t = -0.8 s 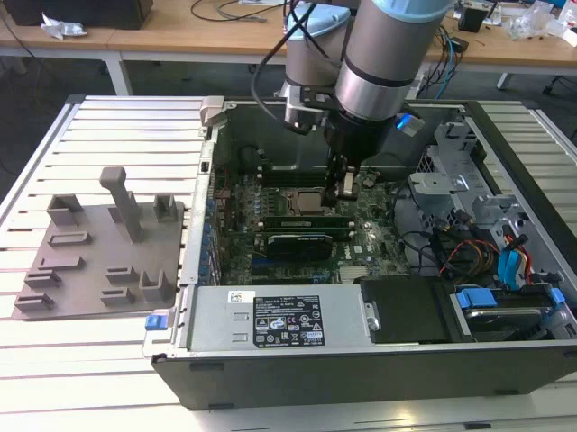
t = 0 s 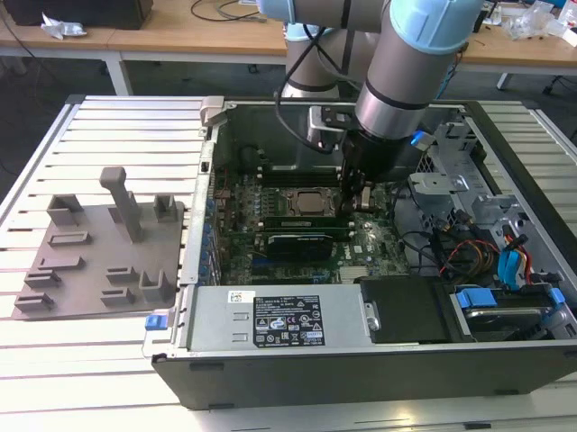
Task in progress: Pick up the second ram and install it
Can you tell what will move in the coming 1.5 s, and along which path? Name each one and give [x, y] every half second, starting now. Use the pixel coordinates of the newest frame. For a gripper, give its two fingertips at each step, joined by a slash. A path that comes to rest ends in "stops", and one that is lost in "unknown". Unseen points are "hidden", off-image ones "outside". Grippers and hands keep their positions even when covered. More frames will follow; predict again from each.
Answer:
gripper: [341, 213]/[341, 213] [341, 217]/[341, 217] [323, 216]/[323, 216] [300, 217]/[300, 217]

